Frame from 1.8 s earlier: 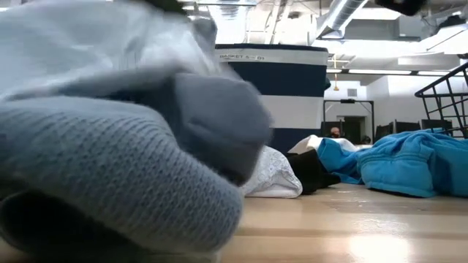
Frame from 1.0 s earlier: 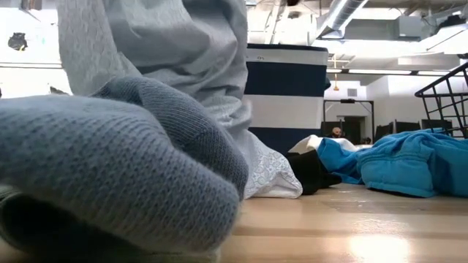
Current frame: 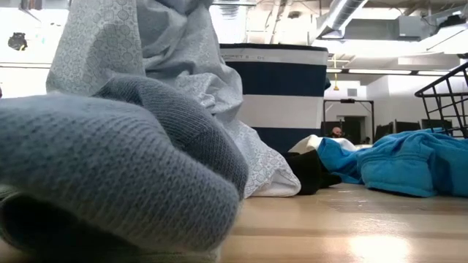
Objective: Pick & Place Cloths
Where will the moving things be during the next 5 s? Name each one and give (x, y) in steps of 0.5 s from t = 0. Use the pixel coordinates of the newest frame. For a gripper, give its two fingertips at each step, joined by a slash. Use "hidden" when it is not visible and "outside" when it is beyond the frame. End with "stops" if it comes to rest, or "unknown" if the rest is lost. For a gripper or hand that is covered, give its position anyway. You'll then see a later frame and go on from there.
light patterned shirt: (172, 99) (186, 84) (247, 75) (266, 75) (271, 73) (282, 62) (216, 58) (186, 40) (177, 31) (167, 22) (221, 27)

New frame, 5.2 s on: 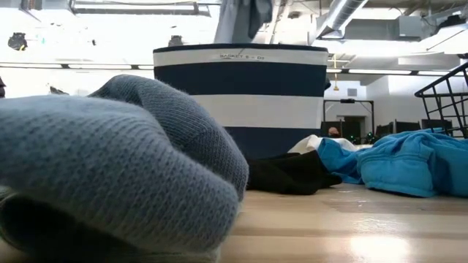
light patterned shirt: (243, 29) (241, 40) (230, 47) hidden hidden hidden hidden hidden hidden hidden hidden
robot's left gripper: outside (220, 15)/(220, 15) (216, 53)/(216, 53) (217, 58)/(221, 56) (204, 64)/(212, 58) (188, 20)/(195, 7) outside outside outside outside outside
robot's right gripper: outside (254, 24)/(254, 24) (256, 65)/(256, 65) (258, 67)/(262, 69) (279, 63)/(283, 68) (282, 23)/(288, 35) outside outside (380, 67)/(389, 76) (364, 100)/(369, 110) (396, 141)/(386, 145)

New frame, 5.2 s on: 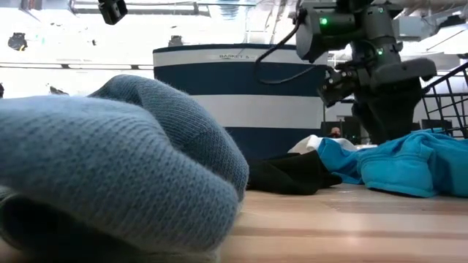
turquoise garment: (402, 164) (379, 147) (334, 73) (345, 15) (428, 2) (454, 32) (460, 68) (463, 106) (465, 117) (461, 118) (461, 118)
white cloth: (322, 157) hidden (306, 159) stops
robot's left gripper: outside outside outside outside outside outside outside outside (182, 5)/outside outside (237, 31)/(228, 12)
robot's right gripper: (403, 150)/(389, 152) (391, 151)/(390, 151) (335, 5)/(335, 6) outside outside outside outside outside outside outside outside

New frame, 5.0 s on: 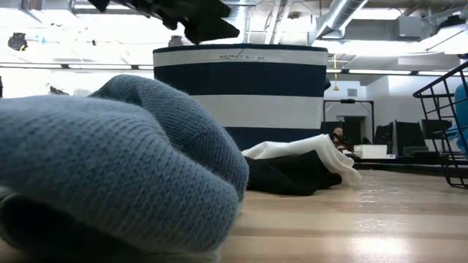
white cloth: (306, 159) (306, 159) (306, 159) (307, 158) (307, 137) (293, 79) (264, 18) (248, 17) (242, 21) stops
robot's left gripper: (237, 31)/(228, 12) (282, 67)/(279, 60) (297, 106)/(289, 117) (300, 150)/(294, 166) (301, 113)/(301, 114) (286, 9)/(286, 9) outside outside outside stops
robot's right gripper: outside outside outside outside outside outside outside outside outside outside outside/(261, 9)

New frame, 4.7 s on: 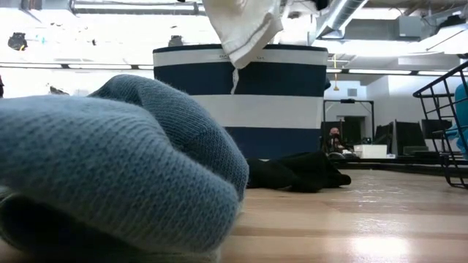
white cloth: (243, 24) (244, 24) (285, 18) (384, 4) (457, 9) hidden hidden hidden hidden hidden hidden
robot's left gripper: outside outside outside outside outside outside outside outside outside outside (194, 33)/outside
robot's right gripper: outside outside/(260, 3) outside outside outside outside outside outside outside outside outside

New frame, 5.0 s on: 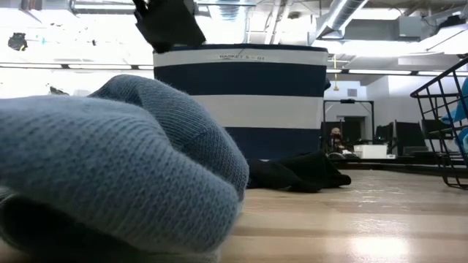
blue-gray knit sock: (126, 159) (129, 152) (133, 145) (128, 109) (83, 83) (28, 77) (28, 115) (25, 113) (20, 110) (6, 106) hidden
robot's left gripper: (194, 33)/outside (155, 100)/(85, 31) (136, 150)/(98, 132) outside outside outside outside outside outside outside outside

